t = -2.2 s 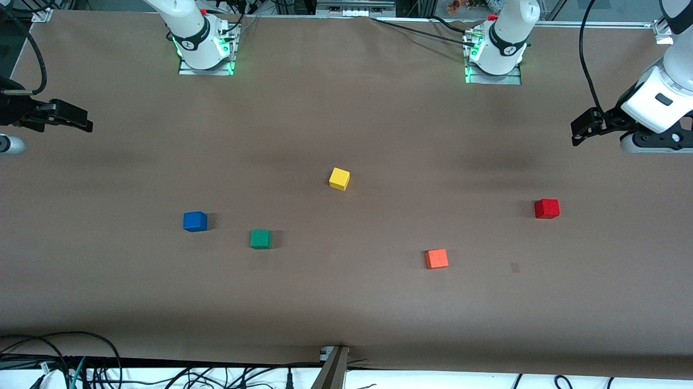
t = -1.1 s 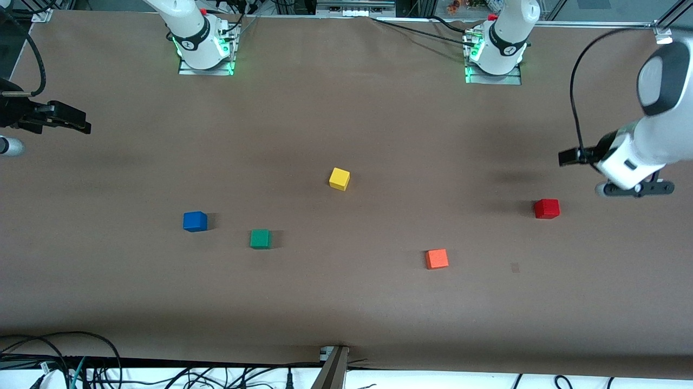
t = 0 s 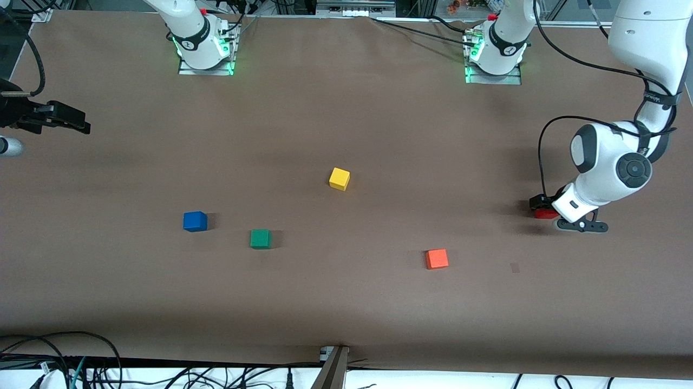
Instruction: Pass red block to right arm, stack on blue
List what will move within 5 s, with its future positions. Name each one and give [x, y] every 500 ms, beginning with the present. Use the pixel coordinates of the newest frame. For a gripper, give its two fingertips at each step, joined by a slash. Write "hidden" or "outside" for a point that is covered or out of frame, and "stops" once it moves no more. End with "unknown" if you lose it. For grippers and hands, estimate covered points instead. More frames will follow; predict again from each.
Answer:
red block: [547, 209] [547, 209] [546, 210] [528, 213] [492, 214] [444, 210] [402, 213] [362, 215] [352, 211] [350, 211] [340, 204]
robot's left gripper: [533, 208]/[563, 211] [531, 208]/[559, 212] [535, 205]/[551, 208] [520, 208]/[536, 214] [482, 205]/[493, 217] [433, 199]/[439, 217] [390, 203]/[393, 223] [352, 205]/[355, 225] [341, 202]/[343, 222] [340, 203]/[343, 223] [325, 192]/[327, 212]
robot's right gripper: [43, 129]/[87, 130] [43, 130]/[87, 130] [47, 133]/[91, 134] [64, 146]/[105, 146] [141, 172]/[168, 169] [217, 189]/[230, 191] [295, 199]/[302, 205] [336, 195]/[342, 201] [338, 197]/[344, 202] [339, 198]/[344, 203] [344, 200]/[349, 204]

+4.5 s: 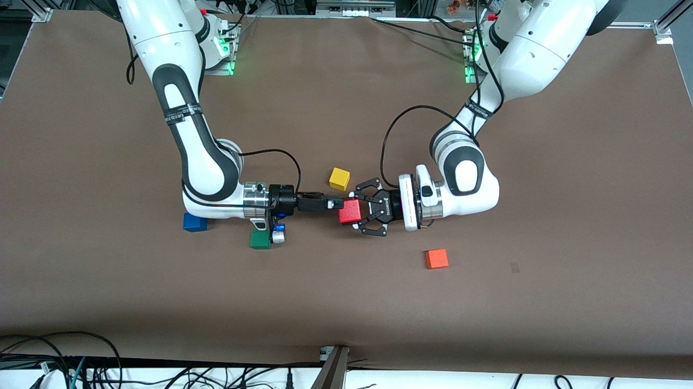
red block: [350, 211] [339, 203] [329, 204] [311, 211] [277, 217] [237, 221] [201, 223] [173, 220] [175, 219] [180, 219] [184, 217]
robot's left gripper: [339, 202]/[342, 223] [325, 192]/[328, 212] [325, 192]/[327, 213] [332, 188]/[337, 224] [355, 192]/[358, 229] [402, 184]/[398, 221] [433, 154]/[432, 189] [471, 135]/[495, 164] [525, 133]/[567, 148] [562, 137]/[608, 141] [572, 132]/[618, 134]
robot's right gripper: [339, 199]/[344, 204] [345, 200]/[349, 204] [346, 202]/[349, 205] [323, 217]/[326, 219] [288, 223]/[296, 223] [245, 228]/[259, 226] [193, 230]/[211, 227] [166, 225]/[185, 222] [170, 225]/[189, 223] [168, 225]/[187, 225] [178, 224]/[197, 224]

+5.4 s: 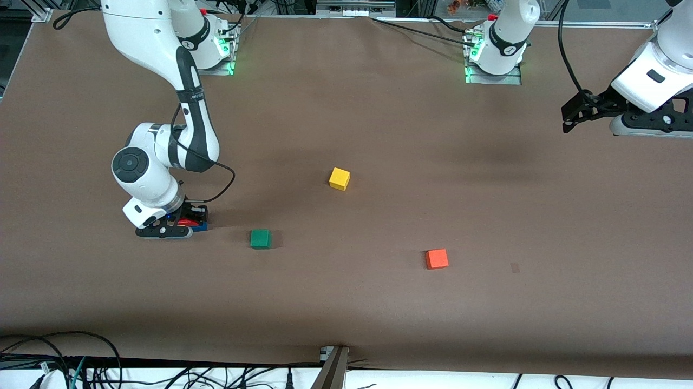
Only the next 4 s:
robot's right gripper: [181, 223]/[199, 223] [181, 221]/[199, 220] [180, 221]/[199, 220] [176, 221]/[199, 219] [171, 226]/[202, 223] [156, 221]/[190, 217] [134, 205]/[171, 201] [88, 173]/[127, 170] [54, 135]/[96, 131]

